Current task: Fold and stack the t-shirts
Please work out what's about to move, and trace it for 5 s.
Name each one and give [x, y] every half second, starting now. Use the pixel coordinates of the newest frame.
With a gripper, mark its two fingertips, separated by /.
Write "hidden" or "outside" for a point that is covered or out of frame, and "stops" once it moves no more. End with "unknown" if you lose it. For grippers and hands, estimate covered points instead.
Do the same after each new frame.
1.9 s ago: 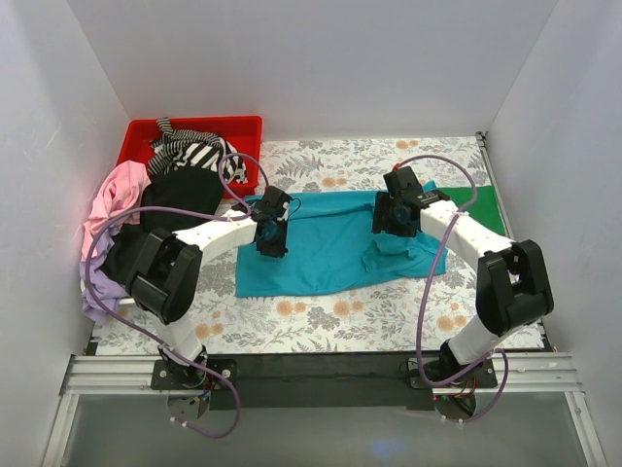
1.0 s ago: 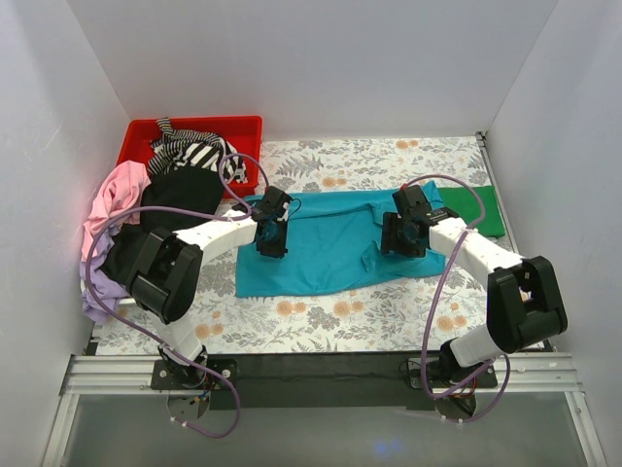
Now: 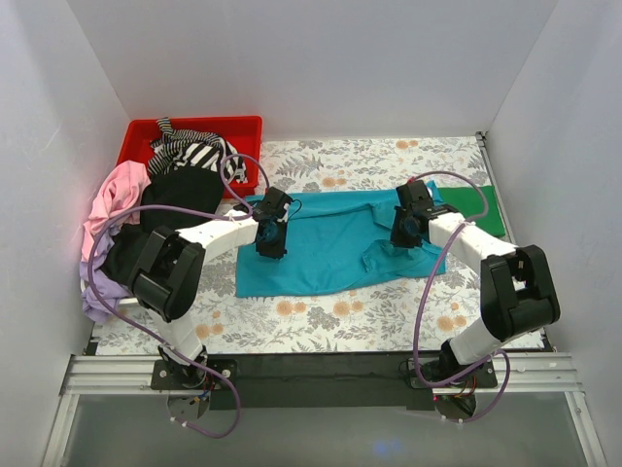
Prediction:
robot's left gripper: [276, 257]/[279, 257] [276, 257]/[279, 257] [271, 256]/[275, 256] [270, 278]/[275, 277] [255, 277]/[260, 275] [245, 292]/[250, 289] [239, 294]/[246, 290] [236, 297]/[252, 288] [246, 293]/[247, 292] [249, 271]/[250, 271] [234, 270]/[236, 270]
robot's right gripper: [396, 244]/[396, 244] [404, 215]/[404, 215] [401, 212]/[417, 212] [409, 226]/[426, 226] [401, 239]/[406, 239] [400, 238]/[400, 238] [398, 238]/[398, 238] [396, 237]/[396, 237] [398, 232]/[398, 232] [416, 232]/[416, 232] [434, 236]/[434, 236]

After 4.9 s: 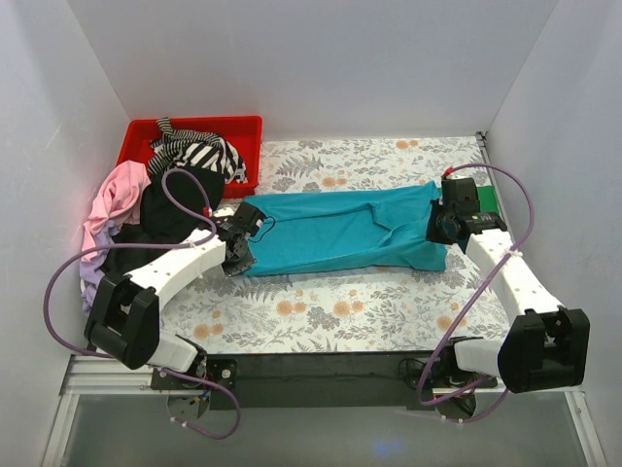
robot's left gripper: [237, 272]/[238, 271] [236, 258]/[237, 258] [238, 243]/[241, 242] [235, 241]/[243, 238] [244, 231]/[253, 229] [252, 234]/[260, 231] [256, 232]/[257, 232] [250, 242]/[251, 242] [246, 247]/[247, 246] [243, 251]/[245, 251] [237, 263]/[238, 262]
robot's right gripper: [432, 236]/[432, 236] [434, 240]/[434, 240] [432, 242]/[432, 242] [432, 237]/[432, 237] [422, 228]/[437, 230] [420, 225]/[436, 228] [419, 226]/[435, 228] [417, 227]/[433, 230] [415, 230]/[431, 232] stops

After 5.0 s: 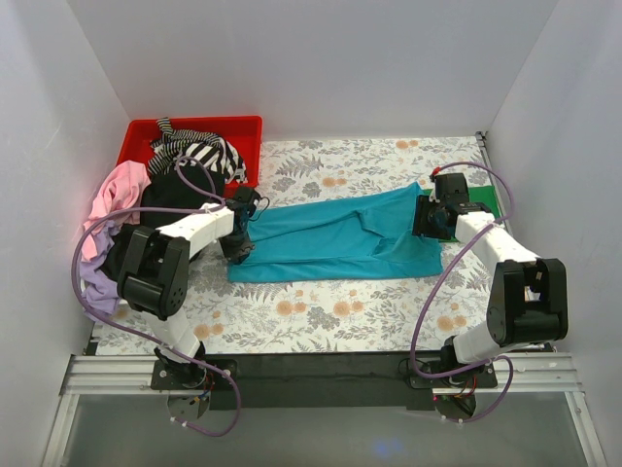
robot's left gripper: [236, 262]/[237, 262] [232, 245]/[237, 244] [265, 222]/[269, 221] [295, 229]/[298, 228] stops
robot's right gripper: [414, 232]/[430, 234] [420, 230]/[443, 233] [393, 228]/[411, 230] [373, 236]/[385, 237] [371, 243]/[381, 243] [377, 246]/[377, 246] [374, 232]/[374, 232] [371, 225]/[384, 225] [375, 228]/[387, 227] [368, 232]/[379, 232] [368, 238]/[368, 238]

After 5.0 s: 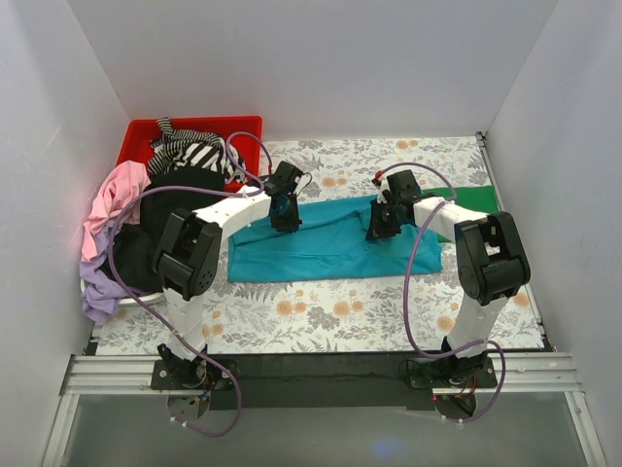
teal t-shirt: [339, 238] [339, 238] [339, 238] [333, 236] [322, 238] [322, 245] [324, 249] [323, 248] [323, 248] [333, 243] [336, 243]
robot's left gripper: [292, 231]/[295, 231] [291, 231]/[294, 231] [296, 211]/[299, 211] [290, 229]/[292, 228] [290, 251]/[292, 250] [296, 291]/[298, 291] [301, 206]/[304, 206] [306, 185]/[309, 185] [303, 182]/[306, 182] [293, 201]/[296, 200] [285, 199]/[289, 197]
robot's right gripper: [368, 238]/[368, 238] [364, 231]/[372, 230] [380, 220]/[393, 220] [368, 225]/[380, 224] [347, 193]/[358, 193] [326, 191]/[337, 190] [350, 169]/[365, 166] [370, 192]/[385, 192] [368, 190]/[383, 192] [355, 171]/[368, 172] [356, 174]/[370, 175]

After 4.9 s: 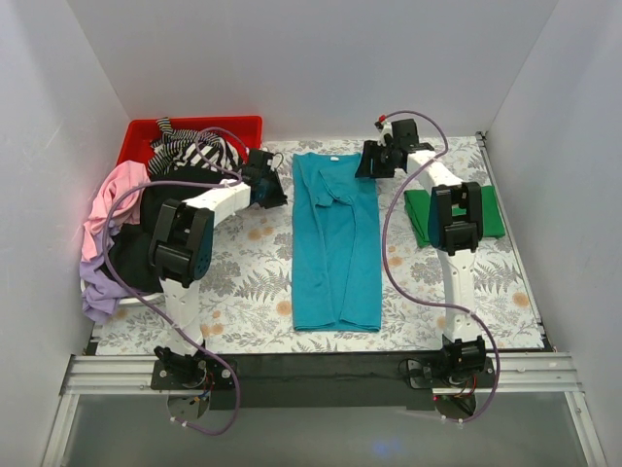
robot's left gripper: [283, 203]/[286, 202] [310, 158]/[313, 157] [311, 170]/[314, 168] [318, 180]/[321, 179] [318, 182]/[321, 181] [318, 184]/[321, 182] [317, 187]/[320, 186] [310, 185]/[313, 184] [302, 169]/[306, 168] [301, 169]/[305, 167] [295, 164]/[298, 162]
robot's right gripper: [356, 175]/[369, 176] [354, 170]/[366, 170] [326, 193]/[334, 194] [333, 190]/[344, 190] [336, 192]/[347, 190] [344, 195]/[344, 195] [342, 192]/[342, 192] [336, 190]/[336, 190] [329, 202]/[338, 199] [322, 185]/[332, 182] [316, 197]/[324, 196]

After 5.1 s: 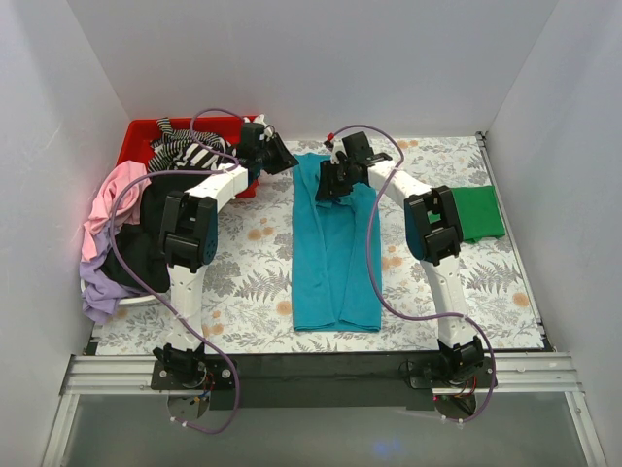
robot's left gripper: [295, 164]/[298, 162] [297, 165]/[301, 163] [297, 167]/[301, 165] [302, 171]/[306, 169] [305, 183]/[308, 182] [304, 186]/[307, 185] [303, 190]/[306, 188] [300, 191]/[304, 190] [300, 191]/[303, 190] [297, 188]/[300, 187] [318, 155]/[321, 154]
robot's right gripper: [317, 198]/[325, 197] [322, 197]/[330, 196] [329, 206]/[336, 205] [333, 210]/[339, 210] [330, 211]/[336, 211] [330, 214]/[337, 214] [330, 211]/[331, 211] [335, 205]/[335, 205] [345, 207]/[345, 207] [344, 204]/[353, 204] [330, 182]/[339, 182]

